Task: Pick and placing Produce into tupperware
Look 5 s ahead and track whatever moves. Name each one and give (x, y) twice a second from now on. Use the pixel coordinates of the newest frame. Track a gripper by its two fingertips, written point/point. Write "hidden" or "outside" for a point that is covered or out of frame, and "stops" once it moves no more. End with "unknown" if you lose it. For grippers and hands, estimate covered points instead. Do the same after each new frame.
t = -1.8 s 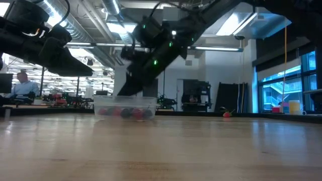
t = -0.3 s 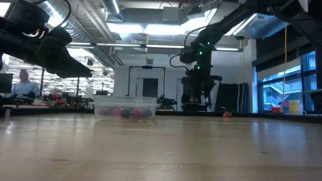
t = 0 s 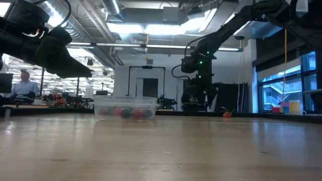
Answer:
robot's right gripper: (202, 107)/(209, 106) (198, 108)/(205, 106) (196, 106)/(204, 106) (215, 107)/(223, 106) (223, 112)/(232, 110) (225, 118)/(234, 115) (223, 118)/(232, 115) (225, 117)/(233, 113) (225, 117)/(232, 112) (225, 117)/(232, 112) (227, 119)/(233, 115)

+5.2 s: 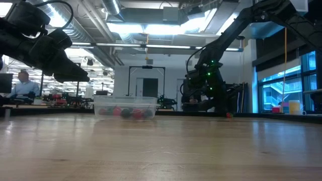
red strawberry with green stem: (229, 115) (232, 115) (231, 115) (231, 115) (180, 96) (142, 83) (139, 98) (139, 110) stops
robot's left gripper: (89, 81)/(87, 76) (89, 81)/(87, 76) (89, 81)/(87, 76) (89, 81)/(87, 76) (89, 81)/(87, 76) (89, 81)/(87, 76) (89, 81)/(87, 76) (89, 81)/(87, 76) (91, 77)/(90, 73) (100, 49)/(100, 43) (102, 47)/(104, 43)
robot's right gripper: (228, 119)/(232, 117) (230, 120)/(234, 117) (229, 120)/(232, 118) (226, 117)/(229, 115) (174, 92)/(177, 92) (137, 81)/(139, 82) (136, 95)/(138, 96) (136, 94)/(141, 95) (159, 81)/(162, 83) (187, 58)/(187, 64) (205, 58)/(205, 62)

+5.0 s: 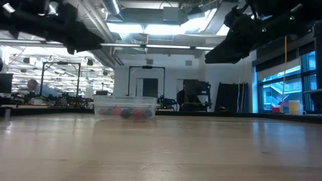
robot's left gripper: (102, 47)/(104, 43) (111, 74)/(119, 73) (125, 89)/(133, 87) (117, 102)/(126, 102) (113, 107)/(122, 107) (112, 107)/(121, 107) (112, 117)/(121, 117) (114, 112)/(123, 113) (112, 113)/(121, 114) (115, 113)/(119, 114) (125, 101)/(127, 101)

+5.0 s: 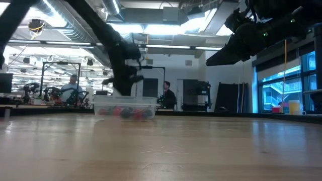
small dark berry: (127, 98) (141, 60) (125, 90) (119, 101) hidden hidden hidden hidden hidden hidden hidden
robot's left gripper: (125, 101)/(127, 101) (141, 64)/(142, 62) (126, 91)/(127, 91) (119, 103)/(120, 102) (121, 102)/(123, 101) (129, 77)/(132, 75) (112, 57)/(113, 53) (96, 57)/(96, 52) (89, 54)/(90, 49) (88, 61)/(90, 56) (89, 60)/(91, 56)
robot's right gripper: (207, 63)/(206, 65) (207, 62)/(206, 65) (208, 65)/(207, 67) (208, 65)/(207, 67) (208, 65)/(207, 67) (207, 61)/(206, 64) (223, 50)/(224, 54) (239, 43)/(241, 47) (249, 46)/(251, 51) (249, 47)/(251, 52) (245, 49)/(247, 53)

